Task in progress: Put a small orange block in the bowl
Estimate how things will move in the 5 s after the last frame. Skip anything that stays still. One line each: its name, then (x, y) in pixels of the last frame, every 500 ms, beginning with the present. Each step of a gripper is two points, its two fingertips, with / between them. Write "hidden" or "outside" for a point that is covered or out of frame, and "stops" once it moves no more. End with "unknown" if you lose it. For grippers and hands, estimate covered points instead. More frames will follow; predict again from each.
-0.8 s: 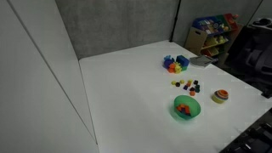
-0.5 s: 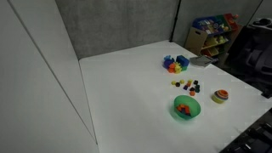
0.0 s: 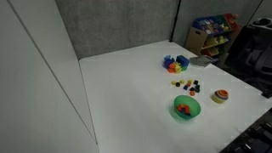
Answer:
gripper: outside (252, 42)/(242, 53) (225, 58)/(213, 64) (210, 68)/(197, 72) (206, 78)/(193, 80) (204, 85)/(191, 86) (201, 88)/(189, 89) (201, 91)/(189, 93) (198, 93)/(188, 94) (194, 93)/(190, 94) (189, 88)/(186, 89)

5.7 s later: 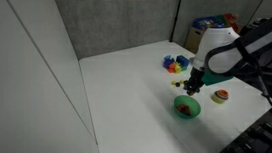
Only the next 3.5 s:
small orange block: (191, 93) (189, 100) (187, 105) (186, 108) stops
gripper: (193, 93)/(189, 94) (190, 100)/(187, 101) (190, 104)/(187, 106) (192, 105)/(186, 108) (197, 92)/(185, 98) (205, 73)/(191, 78) (228, 52)/(214, 57) (254, 35)/(242, 39)

